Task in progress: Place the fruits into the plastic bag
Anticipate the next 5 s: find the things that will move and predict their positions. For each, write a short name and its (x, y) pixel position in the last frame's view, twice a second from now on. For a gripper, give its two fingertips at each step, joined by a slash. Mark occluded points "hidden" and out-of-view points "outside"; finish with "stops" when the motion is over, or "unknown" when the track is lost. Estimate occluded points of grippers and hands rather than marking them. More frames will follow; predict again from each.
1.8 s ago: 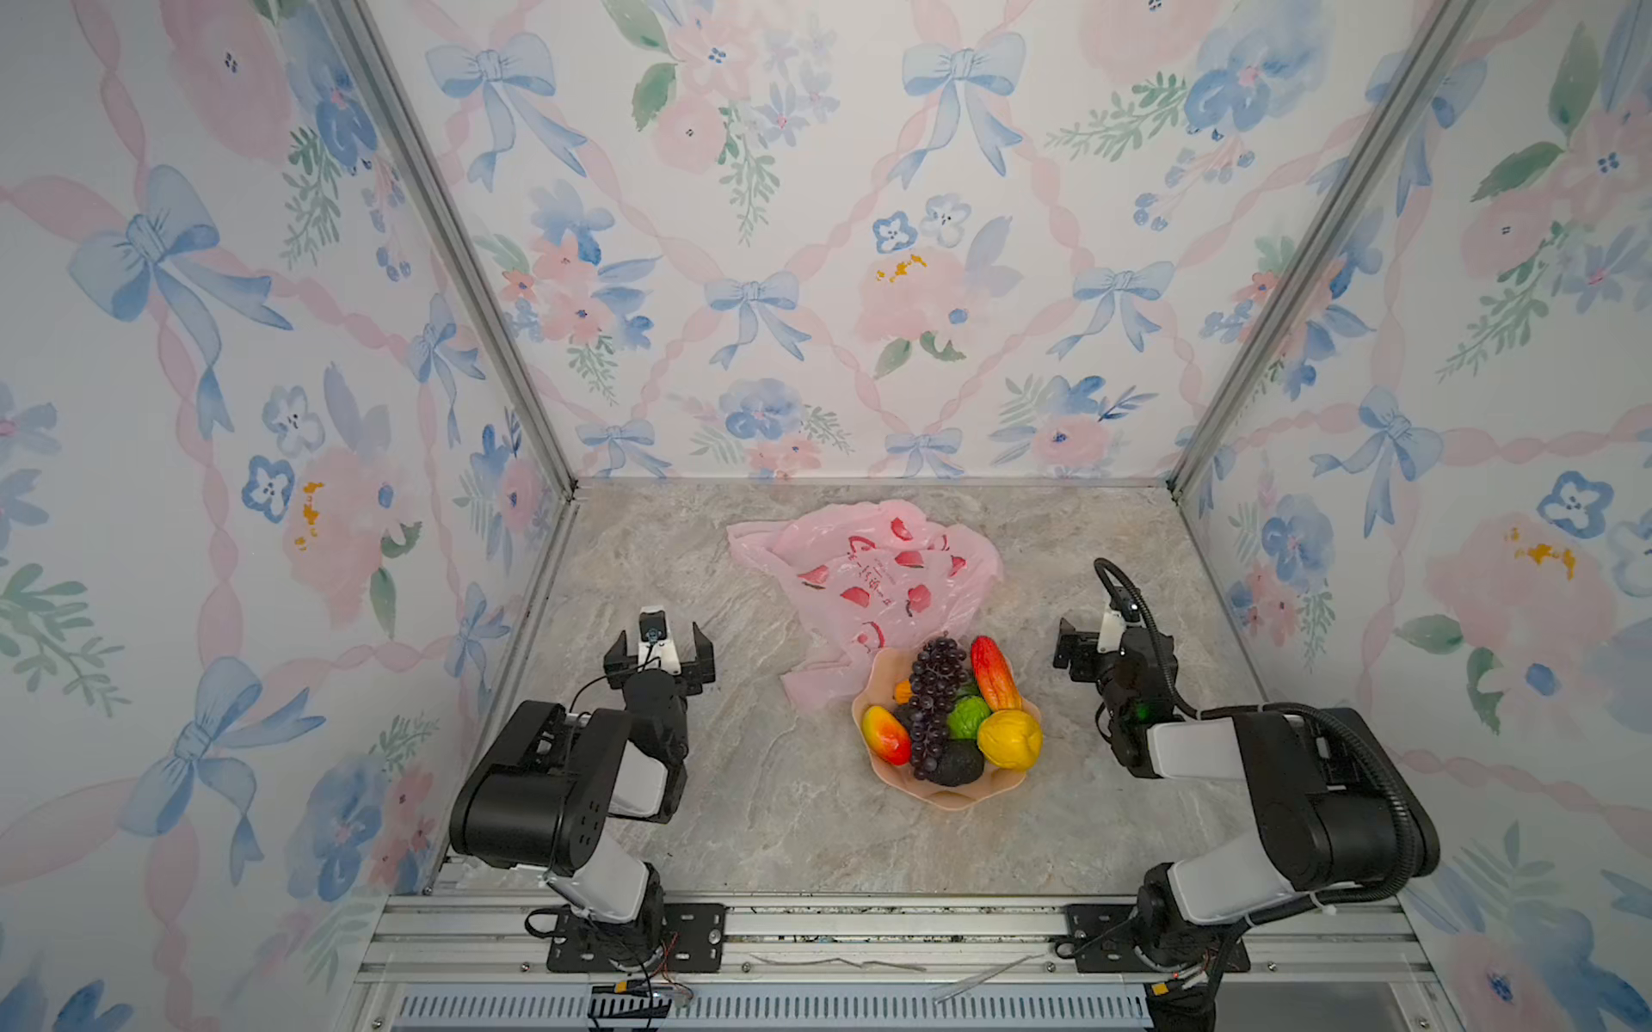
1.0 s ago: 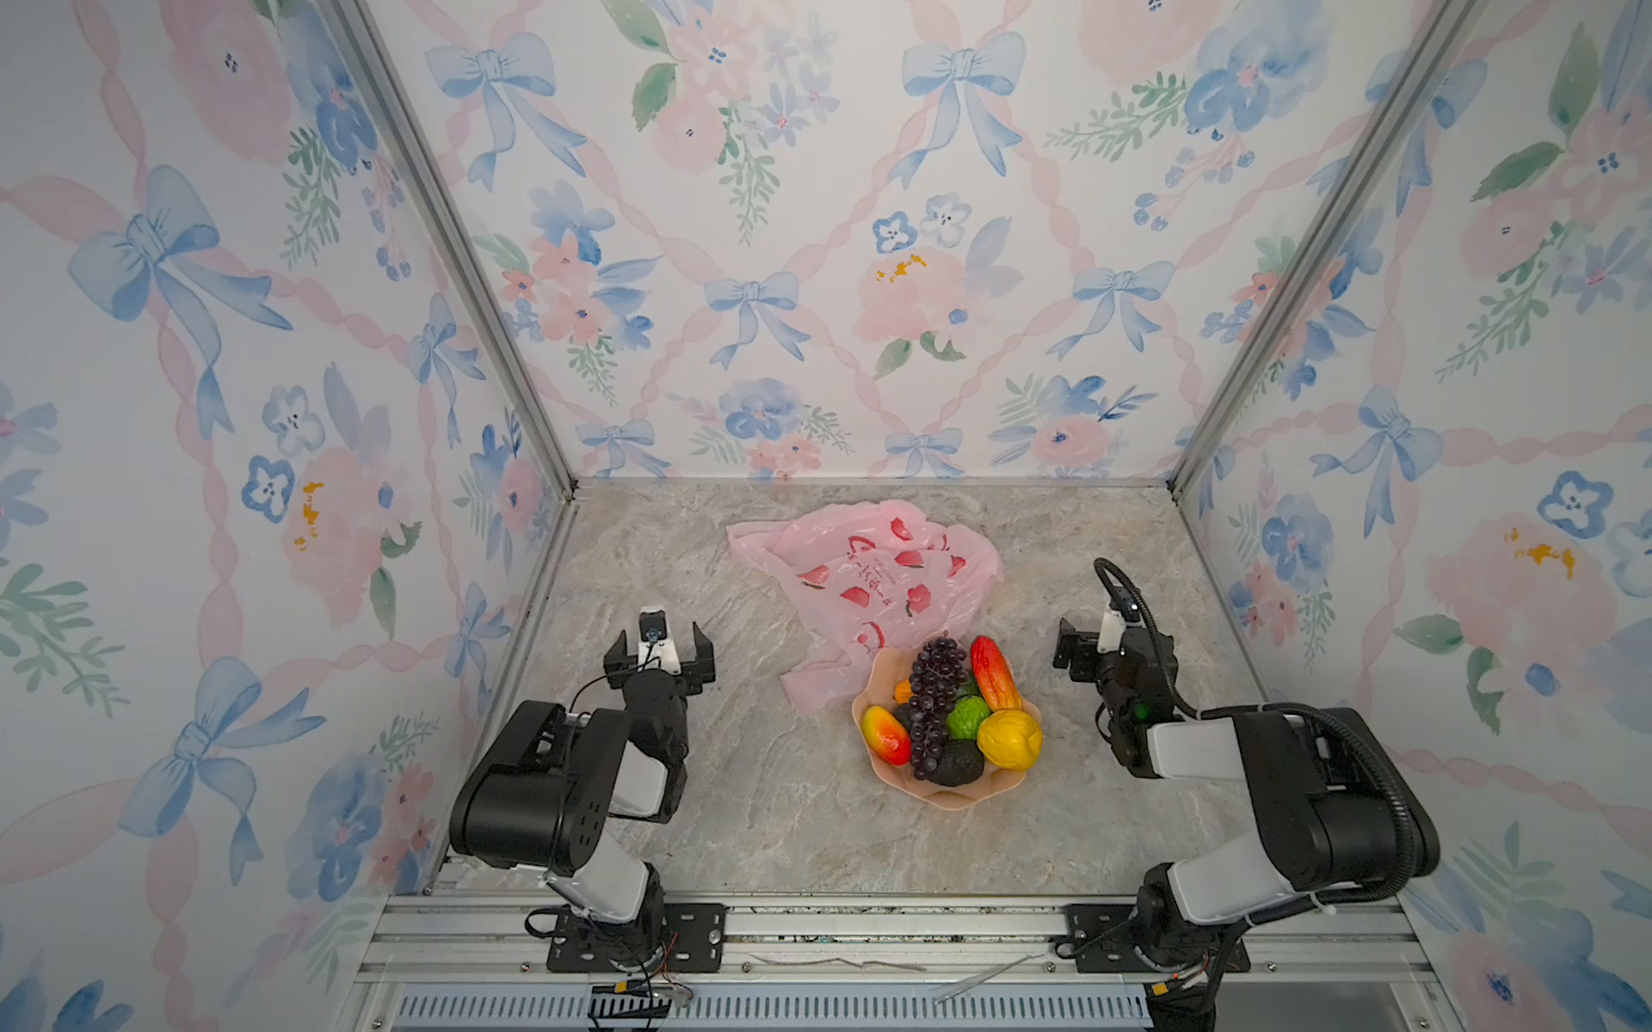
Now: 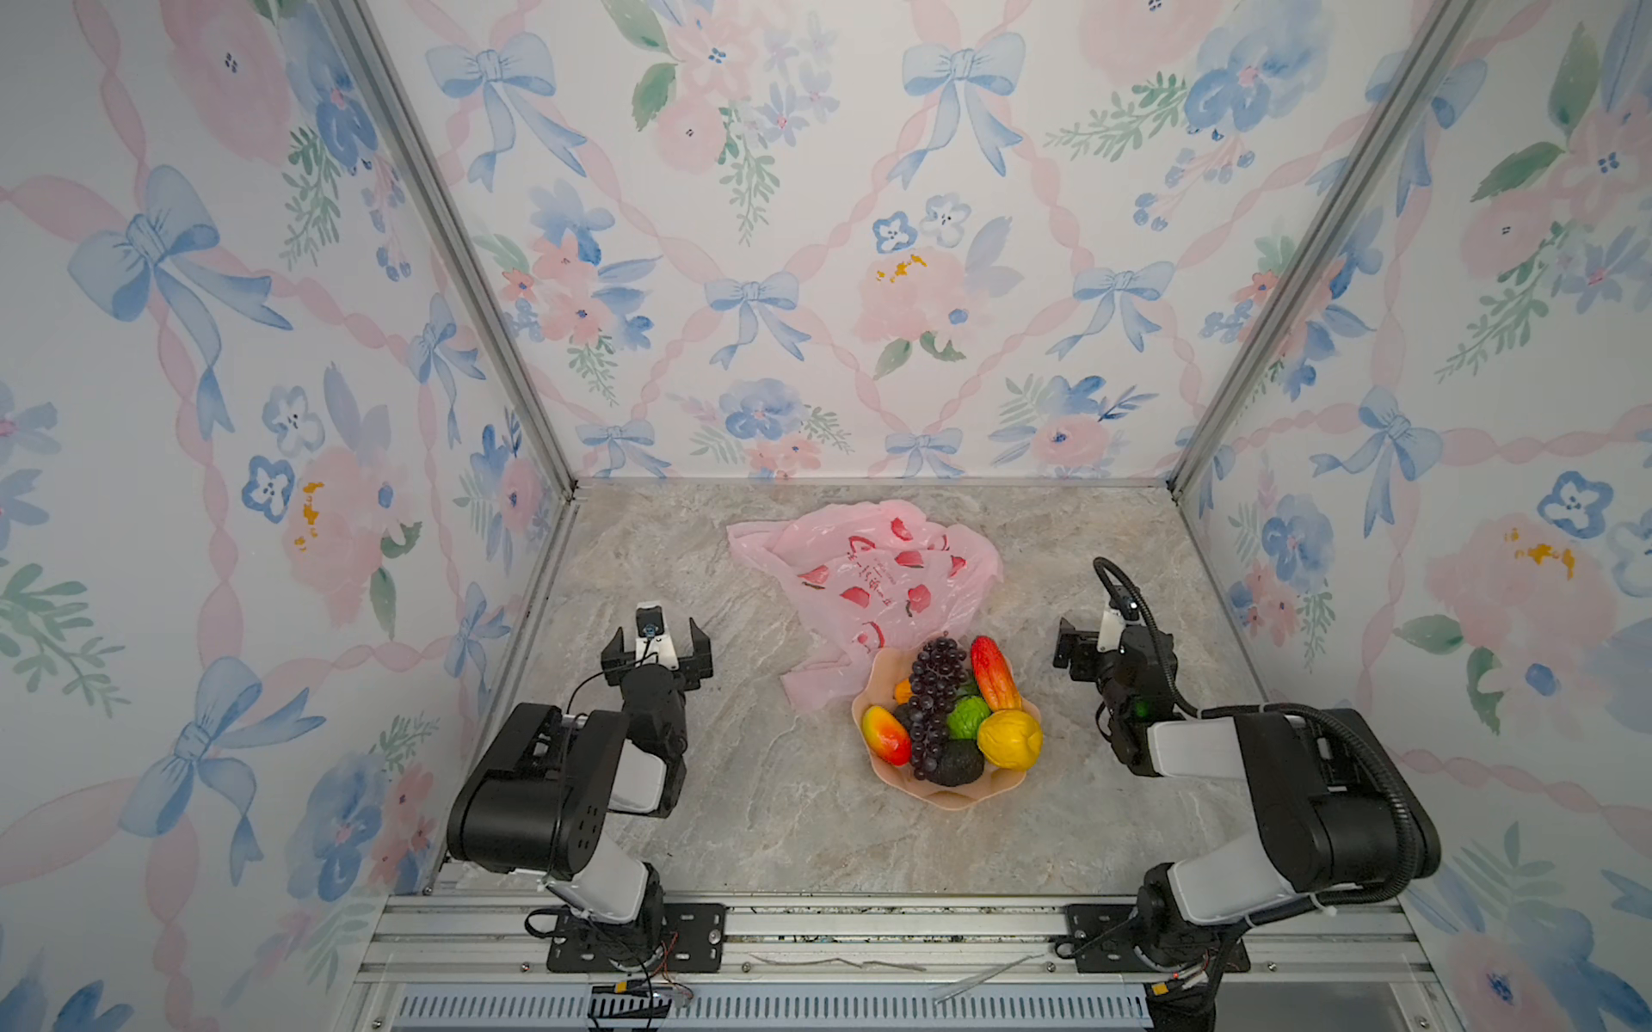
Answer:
robot's left gripper: (626, 629)/(692, 622) (608, 588)/(678, 572) (639, 548)/(708, 532) (723, 584)/(779, 576) (747, 617)/(798, 601) (711, 646)/(761, 623) (684, 666)/(732, 638) (675, 675)/(720, 643) stops
robot's right gripper: (1062, 622)/(1124, 626) (1094, 535)/(1163, 547) (1098, 534)/(1158, 552) (1054, 579)/(1104, 600) (955, 615)/(1009, 621) (831, 648)/(884, 624) (791, 700)/(832, 652) (801, 713)/(829, 656) (819, 706)/(836, 652) (825, 669)/(826, 666) (834, 624)/(834, 622)

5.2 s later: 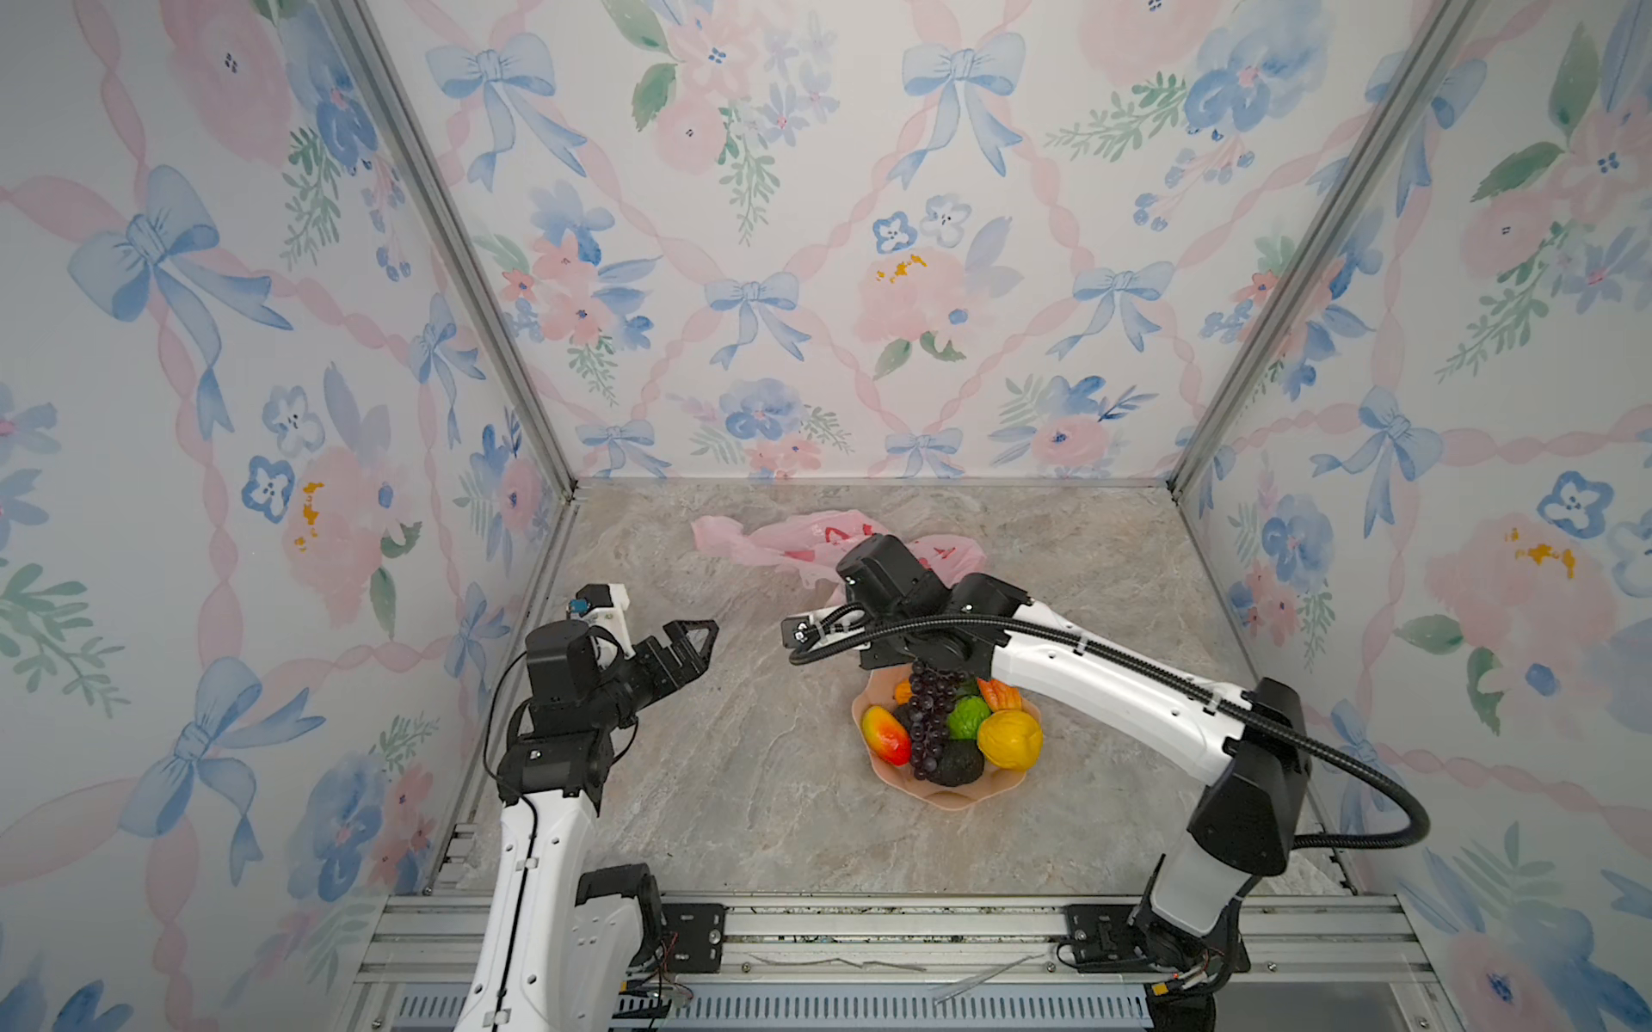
pink plastic bag: (844, 562) (808, 614) (825, 614) (835, 614) (841, 614) (847, 614) (893, 611) (903, 617) (903, 617) (893, 609) (864, 523)
robot's left gripper: (669, 652)/(714, 626) (640, 605)/(705, 600) (695, 623)/(760, 652) (714, 645)/(769, 678) (730, 661)/(764, 682) (753, 676)/(755, 678) (786, 635)/(788, 636) (801, 640)/(803, 640) (800, 640)/(802, 640) (800, 642)/(802, 642) (751, 471)/(754, 471)
robot's right gripper: (853, 615)/(853, 613) (874, 613)/(873, 611) (918, 595)/(918, 593) (931, 587)/(931, 585) (940, 580)/(940, 578) (946, 578)/(946, 575) (967, 632)/(1006, 562) (1034, 649)/(1096, 659) (976, 636)/(1042, 651) (1006, 631)/(1013, 633) (962, 447)/(963, 447)

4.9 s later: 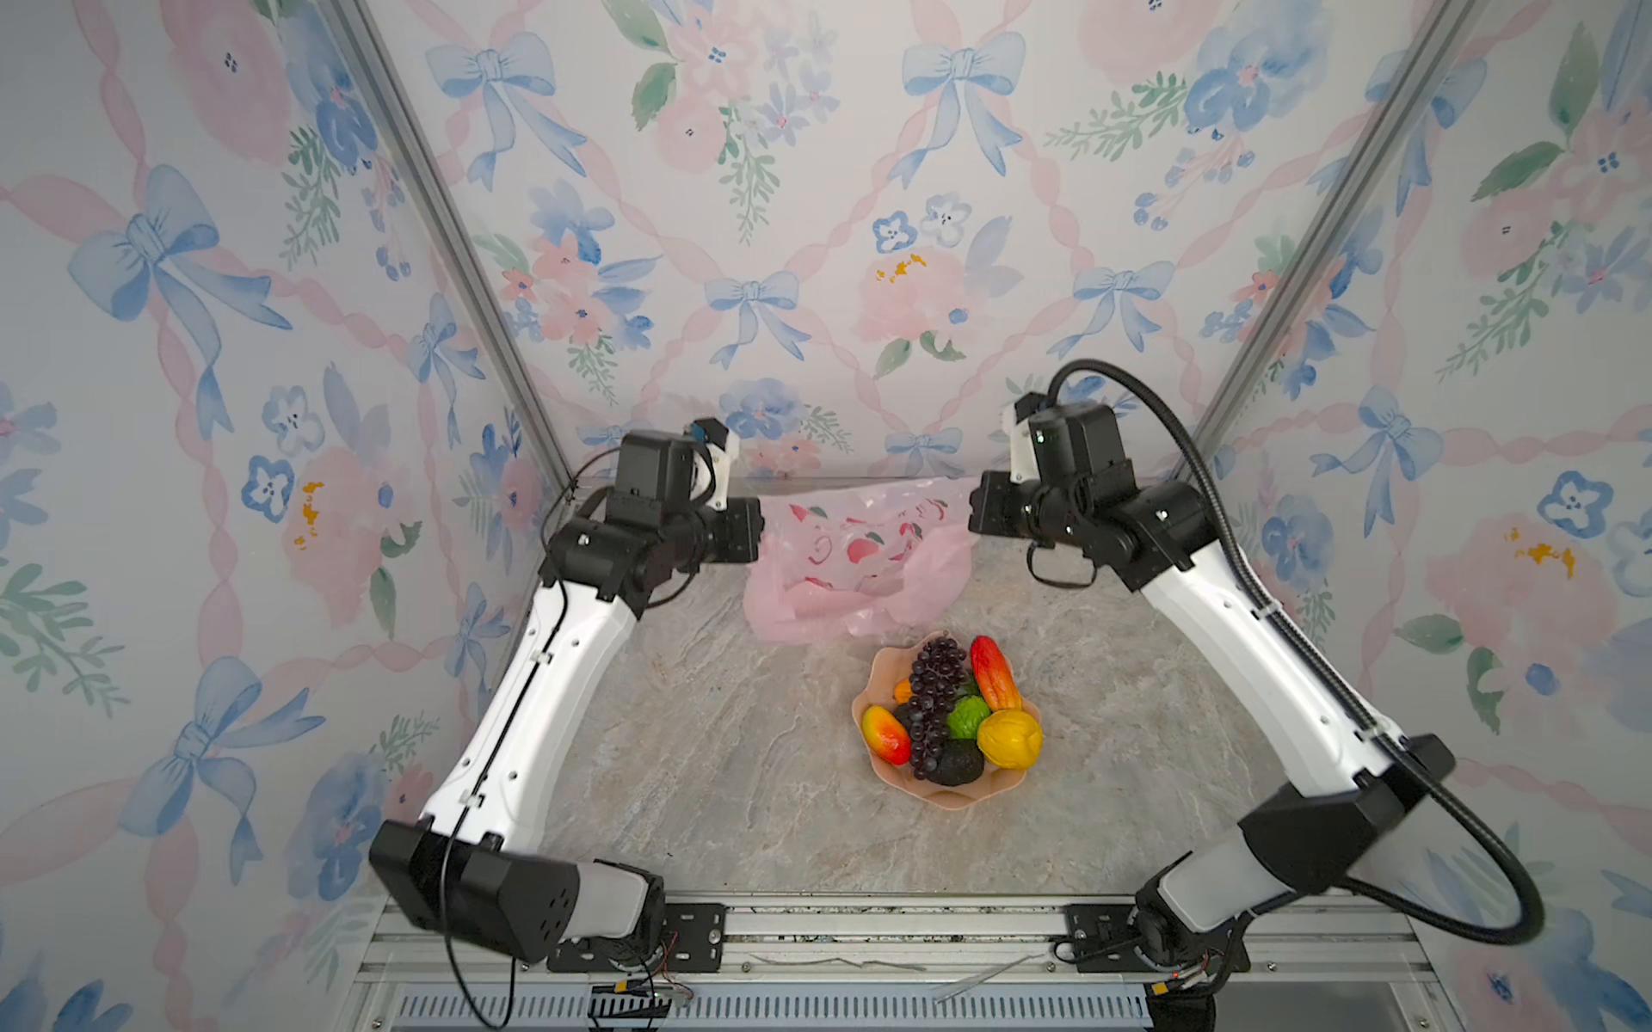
pink plastic bag: (860, 557) (893, 304) (858, 496) (847, 556) (824, 434) (817, 305) (813, 534) (806, 601) (733, 528) (734, 541) (753, 573)
robot's left gripper: (762, 524)/(764, 524) (805, 308)/(808, 309) (738, 597)/(741, 598) (720, 488)/(723, 488) (731, 404)/(734, 404) (680, 365)/(684, 366) (715, 563)/(718, 563) (704, 572)/(706, 572) (623, 495)/(626, 494) (699, 667)/(701, 667) (731, 681)/(733, 680)
robot's right gripper: (973, 497)/(975, 497) (988, 358)/(990, 357) (955, 582)/(957, 581) (984, 472)/(985, 471) (895, 393)/(897, 392) (1039, 327)/(1042, 325) (928, 556)/(929, 555) (904, 503)/(905, 503) (863, 423)/(865, 422) (888, 535)/(890, 534) (903, 543)/(904, 542)

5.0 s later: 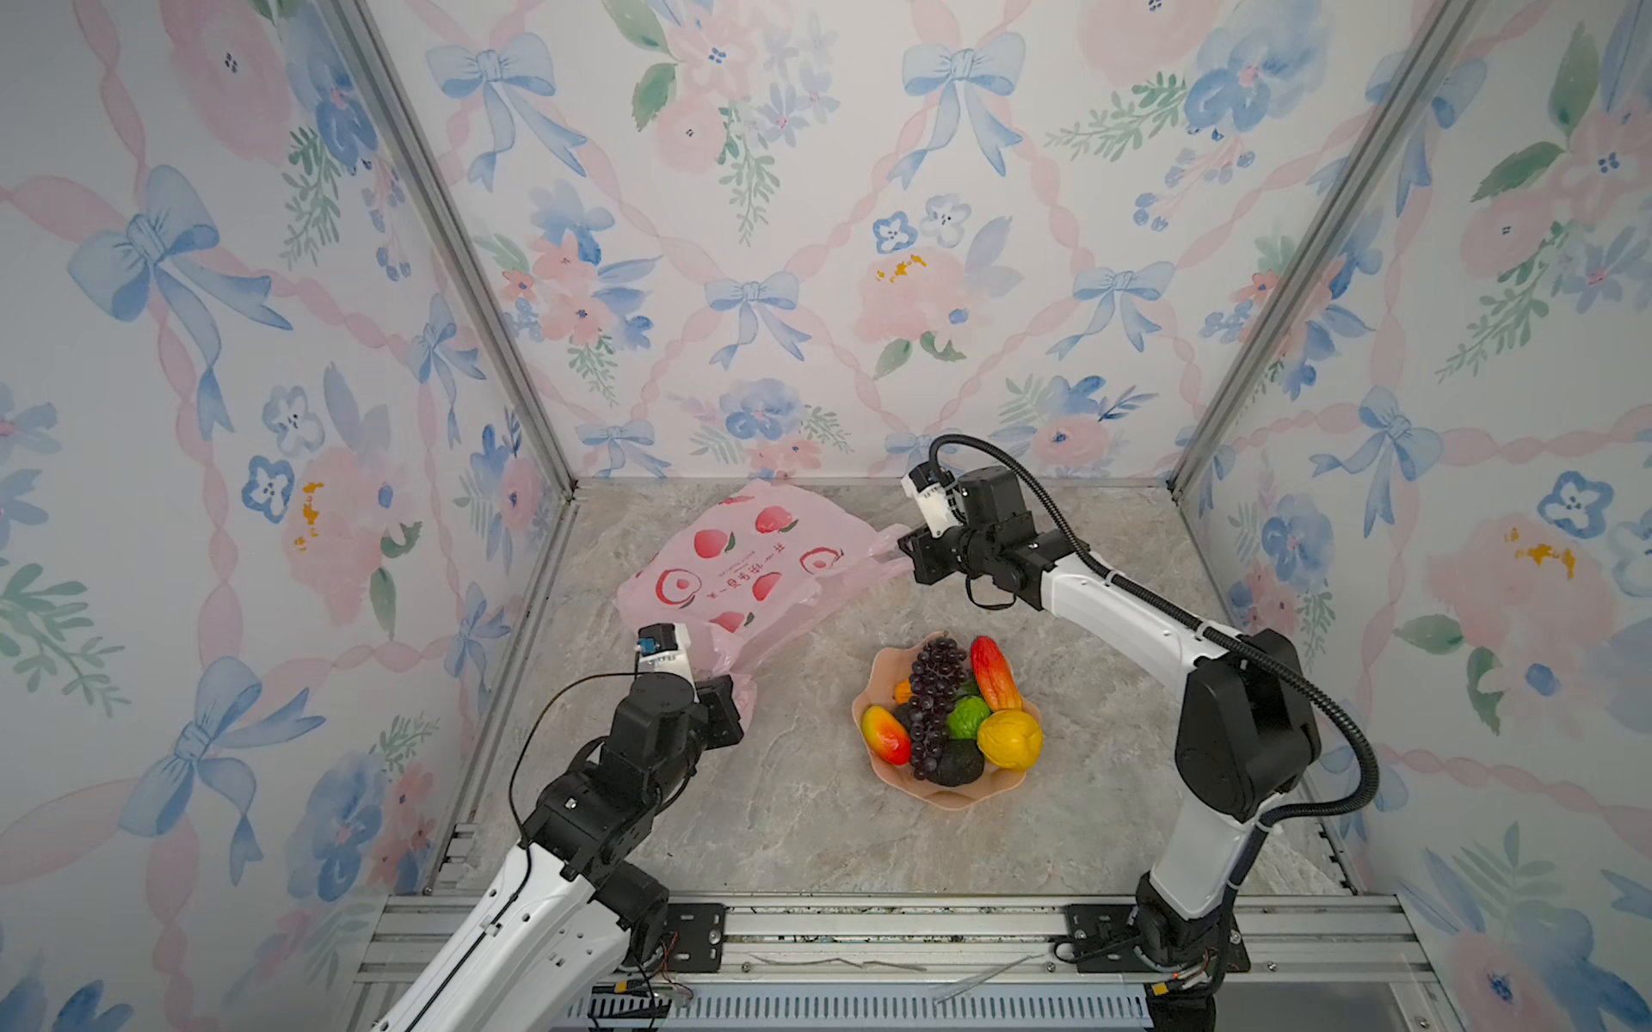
pink plastic bag: (751, 573) (782, 575) (821, 583) stops
round yellow fruit: (1009, 738) (1009, 738) (1009, 738) (1009, 738) (1009, 738) (1009, 738) (1008, 738) (1007, 738) (1009, 735) (1012, 729) (993, 704)
robot's left gripper: (728, 681)/(730, 680) (771, 681)/(774, 680) (818, 682)/(820, 682) stops
robot's right gripper: (901, 544)/(902, 543) (938, 543)/(960, 539) (954, 548)/(1001, 541) (986, 585)/(1041, 582) (985, 726)/(1050, 717) (985, 742)/(1048, 739) (984, 745)/(1041, 744) (988, 742)/(1031, 742) (991, 740)/(1033, 739) (997, 736)/(1037, 735) (993, 705)/(1032, 705)

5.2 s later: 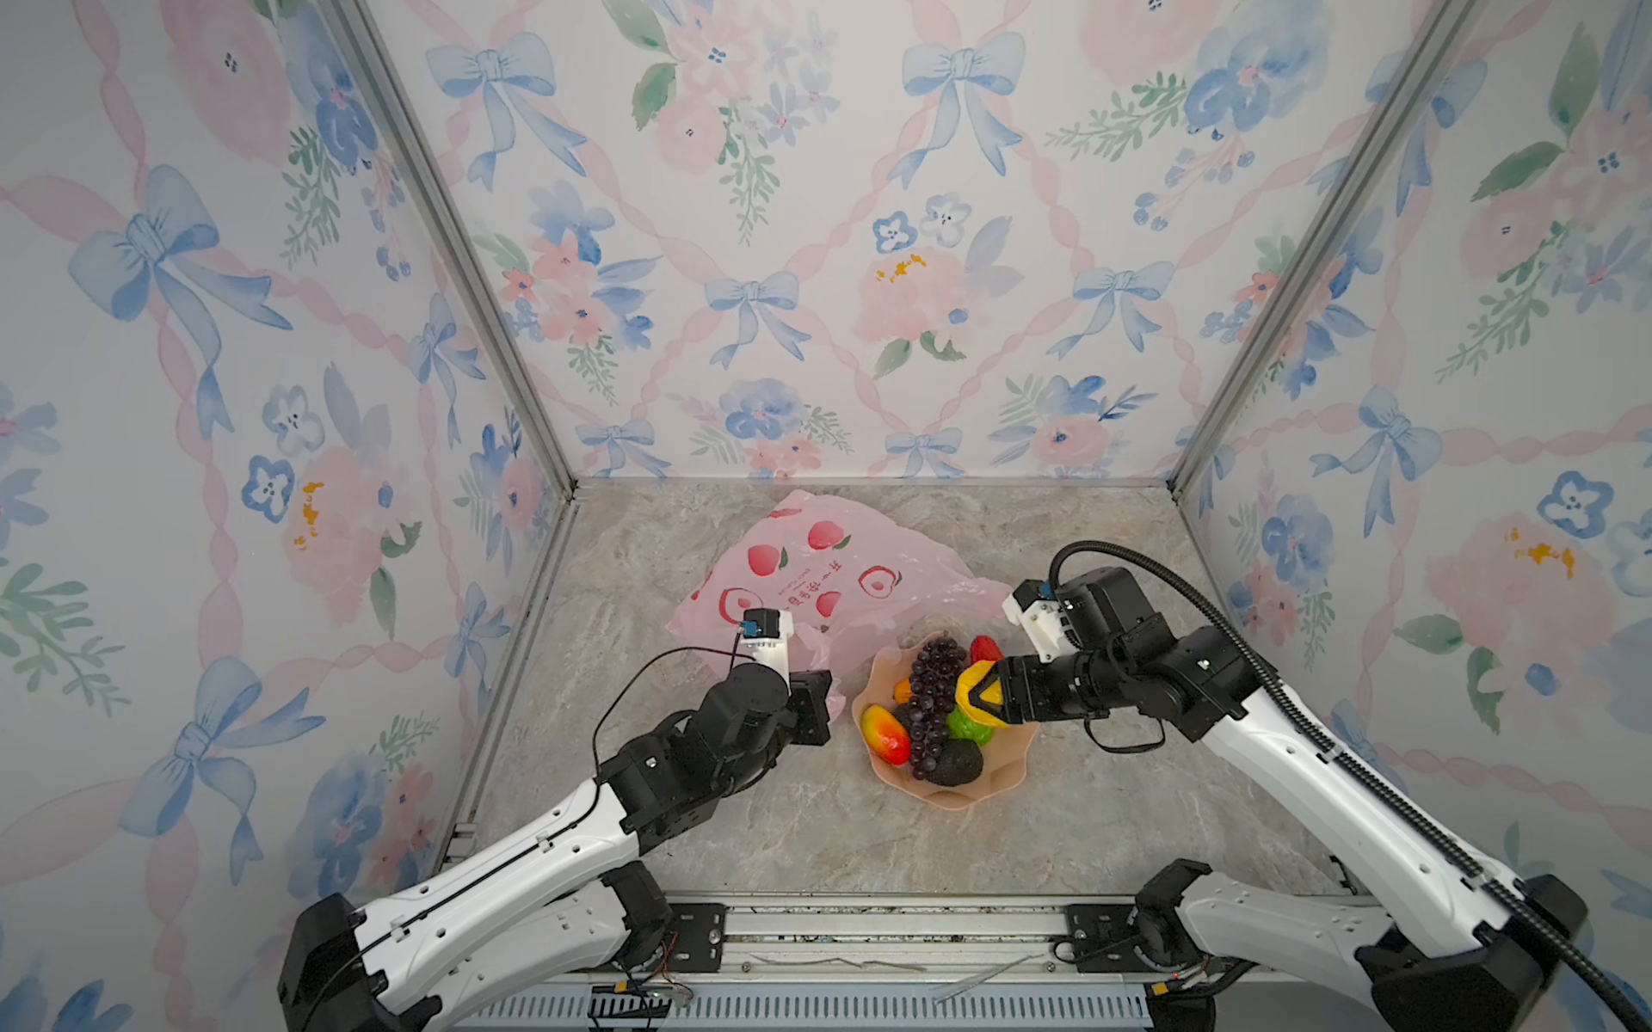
pink plastic bag: (831, 591) (831, 591) (831, 591) (831, 594) (831, 596) (831, 596) (829, 596) (824, 596) (810, 599) (795, 605) (790, 606)
round yellow fruit: (986, 694) (934, 699) (903, 686) (879, 672) (861, 642) (843, 617) (826, 609) (810, 601) (800, 596) hidden hidden
robot's right gripper: (972, 699)/(1010, 697) (919, 706)/(956, 701) (889, 695)/(925, 690) (861, 682)/(896, 678) (846, 643)/(881, 644) (818, 617)/(851, 613) (806, 633)/(836, 614) (788, 611)/(818, 591) (785, 619)/(817, 617) (784, 633)/(819, 641) (775, 631)/(821, 641)

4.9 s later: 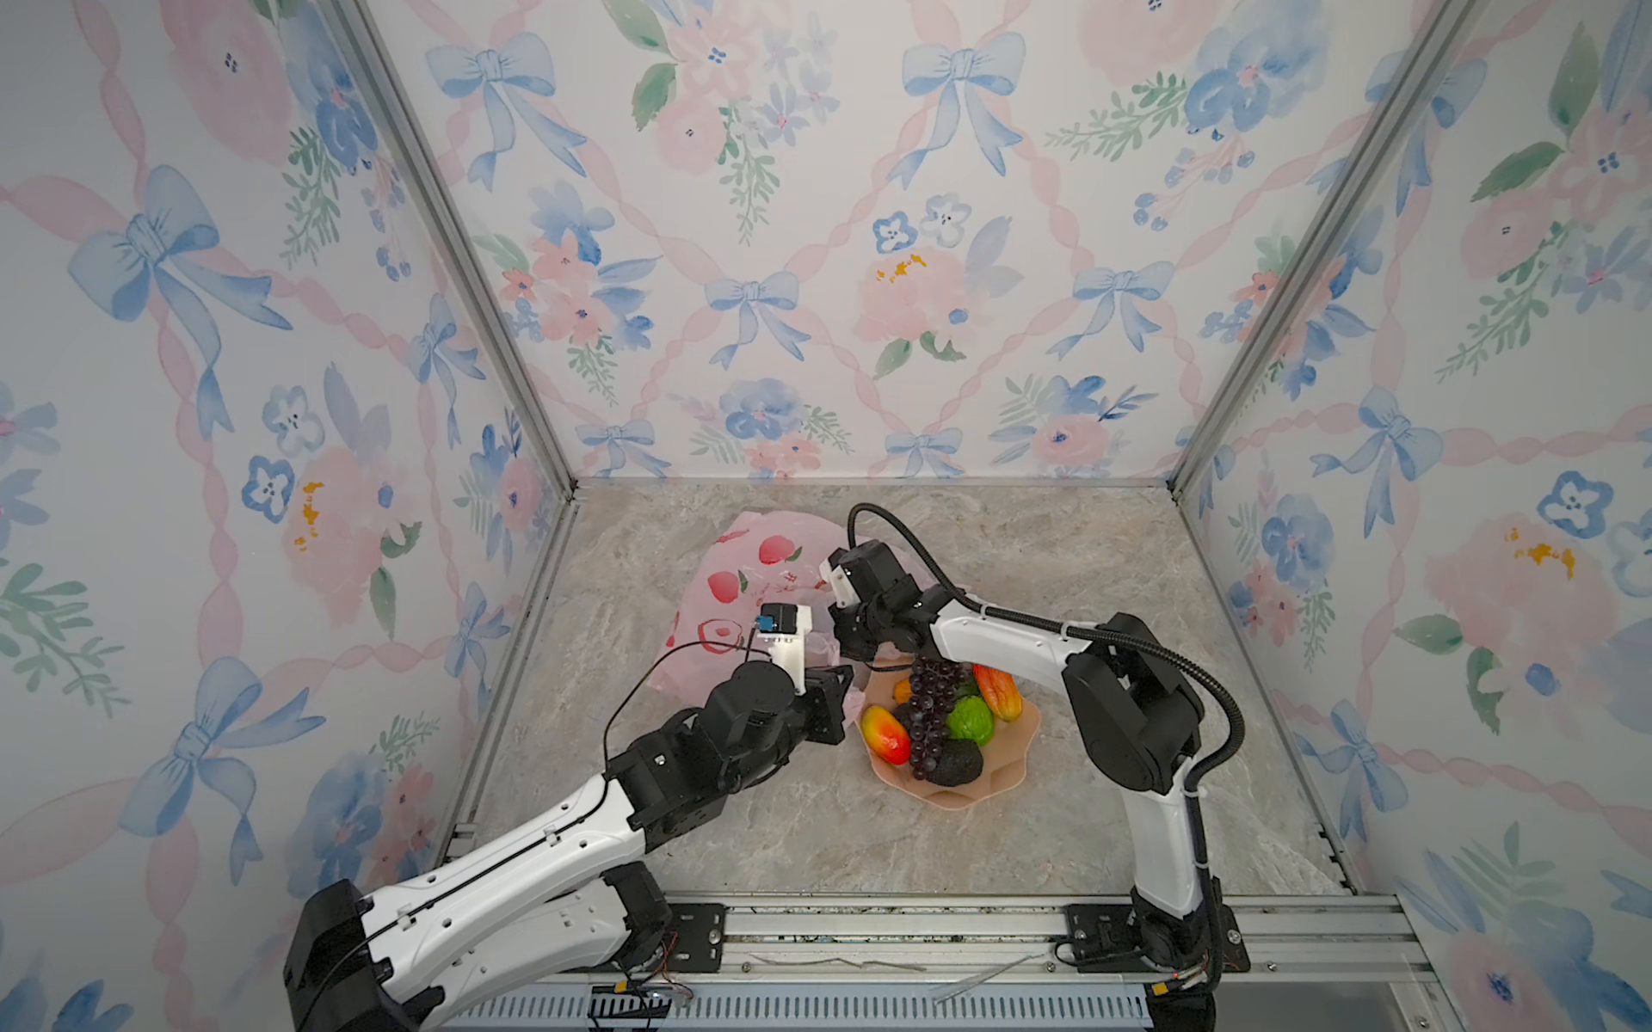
robot's right gripper: (778, 633)/(823, 644) (774, 634)/(820, 642) (801, 643)/(852, 639) (846, 641)/(902, 624) (916, 653)/(974, 636) (996, 684)/(1059, 678) (980, 684)/(1040, 678) (976, 684)/(1028, 680) (972, 685)/(1013, 682) stops

